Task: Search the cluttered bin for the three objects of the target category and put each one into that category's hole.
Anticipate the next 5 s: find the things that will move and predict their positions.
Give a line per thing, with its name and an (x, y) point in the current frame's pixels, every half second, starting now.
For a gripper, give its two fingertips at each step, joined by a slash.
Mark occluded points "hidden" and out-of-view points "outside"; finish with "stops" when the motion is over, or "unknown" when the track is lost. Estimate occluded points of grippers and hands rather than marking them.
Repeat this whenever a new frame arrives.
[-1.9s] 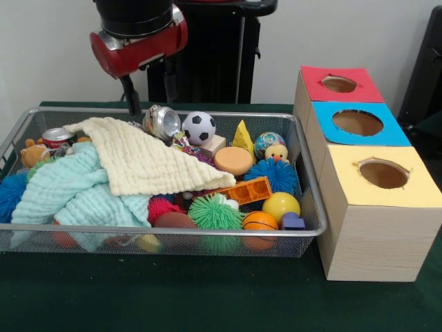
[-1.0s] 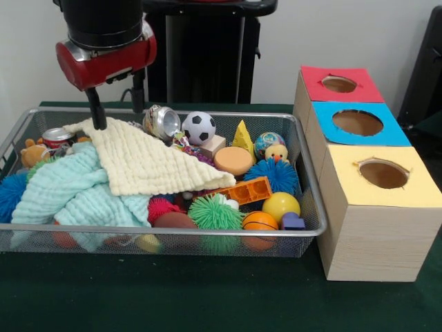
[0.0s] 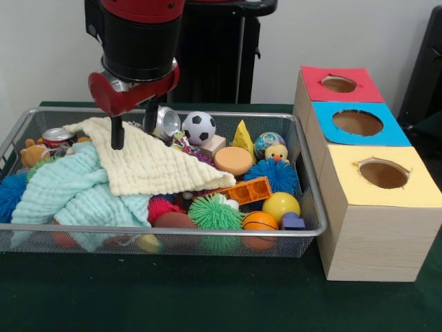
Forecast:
gripper: (143, 135)/(121, 148) (137, 137)/(115, 150) (140, 132)/(120, 145) (141, 124)/(121, 137) (125, 125)/(105, 137) (118, 131)/(98, 142) (126, 135)/(107, 146) (136, 146)/(117, 158) (149, 150)/(132, 161) (160, 153)/(144, 164) (158, 162)/(142, 172)

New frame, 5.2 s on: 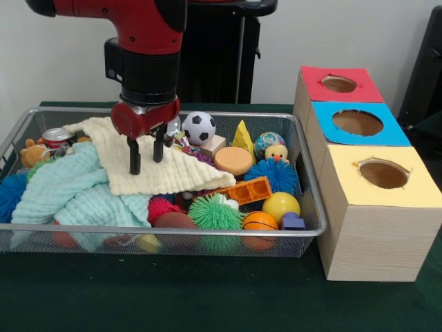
cream cloth: (144, 160) (145, 155) (145, 154) (146, 154) (148, 153) (157, 153) (188, 150) (214, 148) (234, 148) (248, 149) (252, 149)
mint green cloth: (80, 196) (83, 194) (85, 193) (85, 193) (86, 193) (89, 193) (104, 189) (128, 184) (151, 181) (155, 181) (155, 181)
small soccer ball: (198, 128) (199, 128) (200, 128) (200, 128) (202, 128) (208, 127) (220, 122) stops
crushed silver patterned can: (162, 122) (163, 122) (163, 122) (164, 122) (165, 122) (168, 122) hidden hidden (186, 119) stops
gripper: (154, 163)/(138, 173) (150, 162)/(136, 171) (151, 165)/(138, 173) (147, 170)/(147, 170) (151, 170)/(151, 170) (163, 160)/(163, 160) (197, 152)/(197, 152) (232, 148)/(232, 148) (261, 146)/(261, 146) (277, 144)/(277, 144) (287, 135)/(277, 149)

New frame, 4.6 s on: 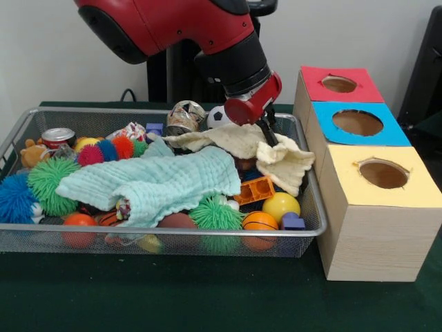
cream cloth: (252, 149) (251, 149) (250, 148) (245, 149) stops
gripper: (279, 143)/(279, 144) (287, 135)/(278, 148) (285, 130)/(277, 144) (263, 127)/(254, 141) (247, 130)/(236, 145) (221, 129)/(209, 144) (194, 125)/(181, 140) (167, 123)/(158, 139) (149, 122)/(140, 138) (106, 122)/(90, 137) (62, 125)/(41, 140)

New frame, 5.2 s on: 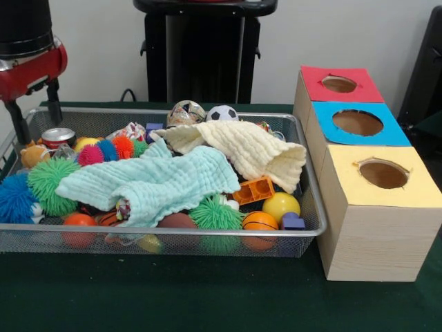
gripper: (52, 127)/(30, 142) (70, 144)/(51, 160) (80, 157)/(63, 174) (69, 159)/(53, 176) (76, 143)/(61, 160) (70, 135)/(56, 153) (66, 138)/(53, 155) (72, 143)/(59, 161) (69, 145)/(57, 163) (62, 149)/(49, 166) (62, 152)/(50, 170)

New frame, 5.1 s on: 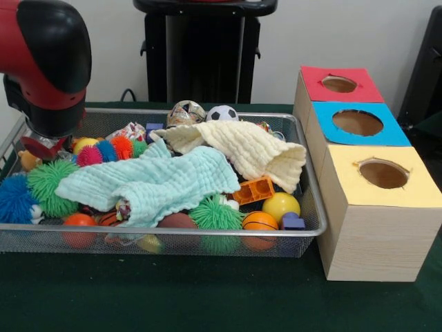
clear plastic bottle with blue label: (73, 167) (72, 169) (73, 168) (65, 154) (51, 122) (73, 83) (126, 51) (212, 37) (287, 31) (356, 42) (390, 52)
gripper: (62, 152)/(50, 170) (58, 162)/(57, 162) (61, 162)/(61, 162) (50, 145)/(50, 145) (36, 103)/(35, 103) (60, 63)/(60, 63) (118, 29)/(118, 29) (203, 18)/(202, 18) (278, 14)/(278, 14) (349, 22)/(349, 22) (384, 34)/(384, 34)

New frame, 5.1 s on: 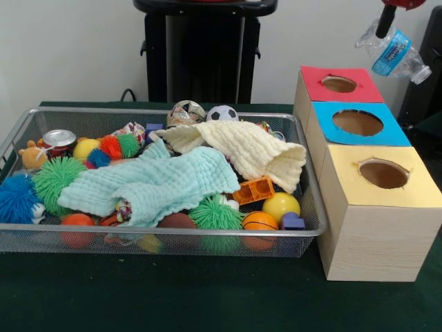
clear plastic bottle with blue label: (393, 53) (362, 63) (340, 75) (342, 78) (339, 81) (339, 91) (345, 105) (350, 111) (353, 113) stops
gripper: (382, 35)/(382, 35) (348, 44)/(348, 44) (334, 55)/(334, 55) (337, 59)/(337, 59) (332, 60)/(332, 60) (335, 73)/(335, 73) (340, 86)/(340, 86) (345, 92)/(345, 92) (349, 92)/(349, 92) (353, 90)/(348, 104) (351, 89)/(346, 103)

